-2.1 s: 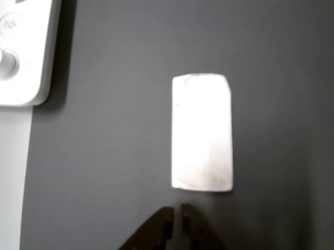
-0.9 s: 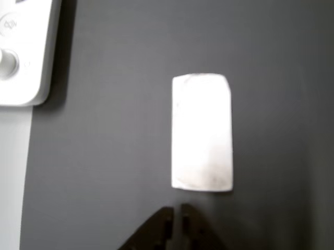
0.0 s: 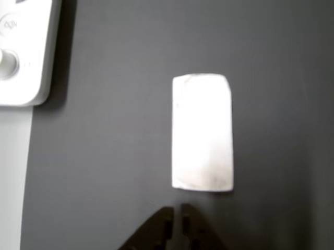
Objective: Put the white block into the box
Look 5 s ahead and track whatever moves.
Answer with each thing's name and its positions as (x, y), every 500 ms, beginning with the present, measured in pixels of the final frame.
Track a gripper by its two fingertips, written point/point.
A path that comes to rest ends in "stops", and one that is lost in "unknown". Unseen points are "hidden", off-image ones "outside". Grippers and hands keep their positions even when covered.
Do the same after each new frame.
white block: (202, 132) (188, 106) (172, 139) (165, 159) (154, 174) (139, 174) (137, 177) (135, 183) (135, 189) (137, 191) (135, 203)
black gripper: (169, 208)/(185, 205) (169, 208)/(185, 205) (169, 209)/(186, 206) (169, 209)/(186, 206) (162, 207)/(186, 205) (132, 204)/(185, 204) (106, 203)/(185, 204) (91, 204)/(184, 204) (83, 205)/(184, 204) stops

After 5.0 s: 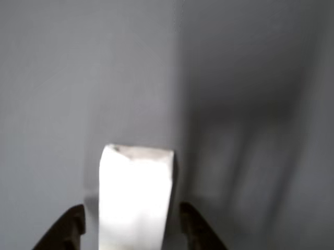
white block: (135, 203) (132, 214) (141, 214) (150, 214) (155, 215) stops
black gripper: (80, 205)/(184, 204) (81, 205)/(184, 204) (96, 203)/(185, 204) (110, 202)/(187, 204) (119, 202)/(187, 204) stops

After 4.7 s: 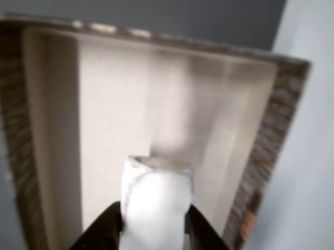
white block: (155, 215) (155, 215) (142, 202) (128, 201) (148, 169) hidden hidden hidden hidden hidden hidden
black gripper: (119, 202)/(187, 205) (119, 202)/(187, 205) (90, 204)/(184, 204) (65, 208)/(184, 204) (65, 208)/(185, 204) (114, 208)/(185, 204) (163, 207)/(185, 205) (166, 207)/(185, 205) stops

